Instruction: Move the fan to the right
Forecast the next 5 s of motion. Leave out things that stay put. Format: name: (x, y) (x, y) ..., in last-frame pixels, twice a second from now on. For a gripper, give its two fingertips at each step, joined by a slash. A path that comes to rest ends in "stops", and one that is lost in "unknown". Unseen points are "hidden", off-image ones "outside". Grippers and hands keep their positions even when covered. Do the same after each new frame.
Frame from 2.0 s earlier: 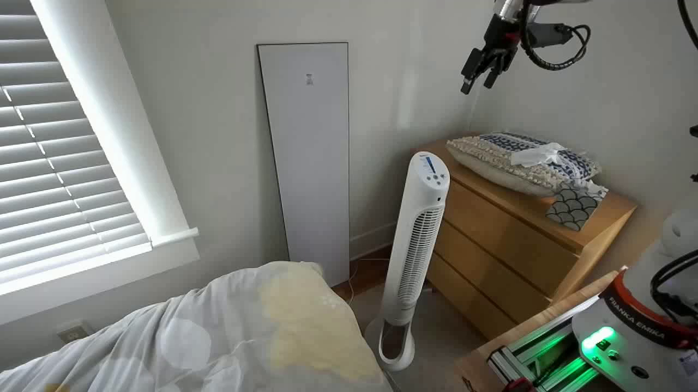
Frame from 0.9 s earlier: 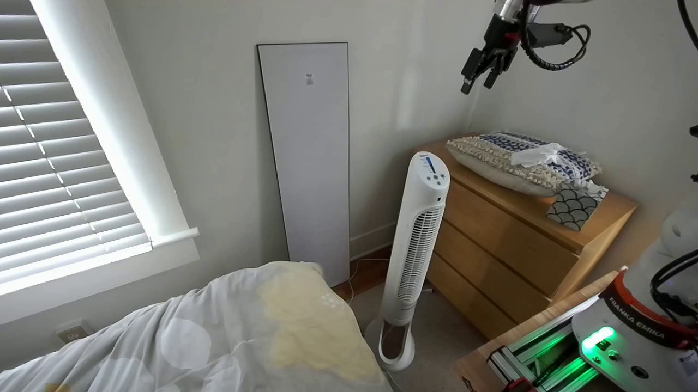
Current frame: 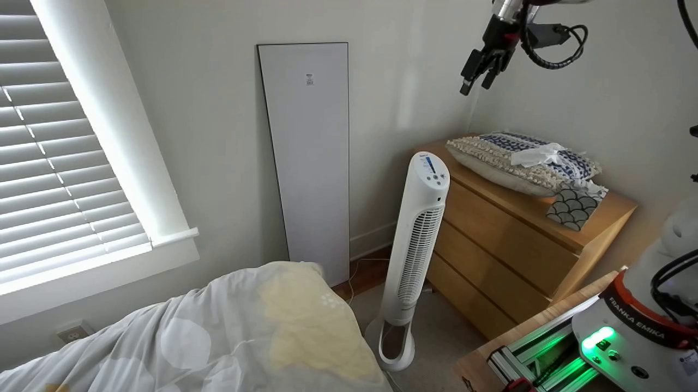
gripper: (484, 88)/(465, 94) (456, 97)/(448, 105) (433, 124)/(436, 131) (428, 137)/(437, 142) (428, 135)/(438, 140) (418, 144)/(429, 149) (417, 155)/(432, 155) (419, 162)/(436, 157) (419, 169)/(430, 166) (423, 170)/(432, 166) (426, 172)/(434, 167)

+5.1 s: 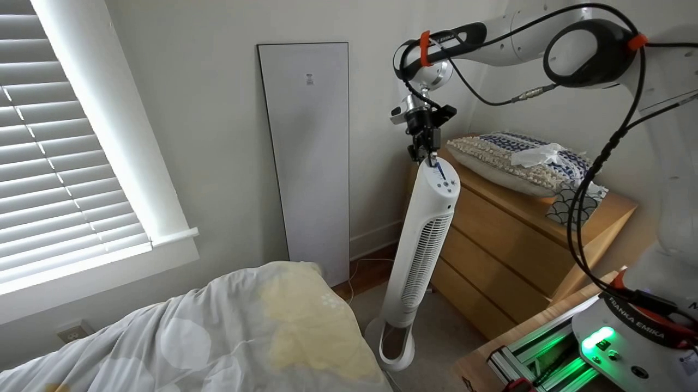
white tower fan: (417, 258) (414, 256) (409, 247) (411, 246) (414, 238) (406, 231) (403, 227) stops
gripper: (426, 172)/(434, 167) (426, 172)/(433, 166) (424, 165)/(431, 159) (426, 160)/(432, 154) (429, 153)/(434, 146) (423, 149)/(426, 143) (417, 149)/(418, 143) (419, 146)/(420, 140) (419, 139)/(419, 131) (423, 117)/(421, 115) (422, 102)/(418, 105)

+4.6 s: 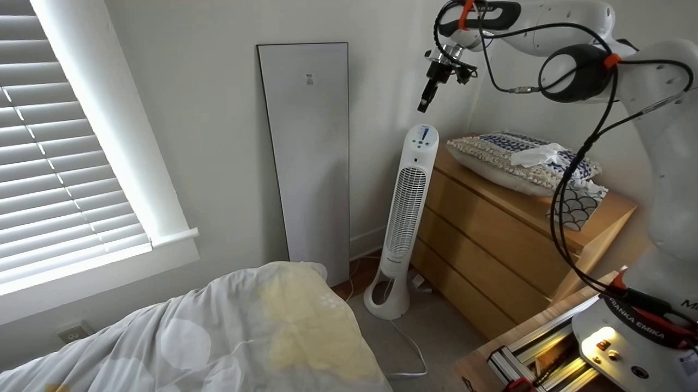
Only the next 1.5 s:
gripper: (423, 113)/(421, 112) (422, 101)/(417, 104) (425, 95)/(420, 100) (435, 89)/(423, 96)

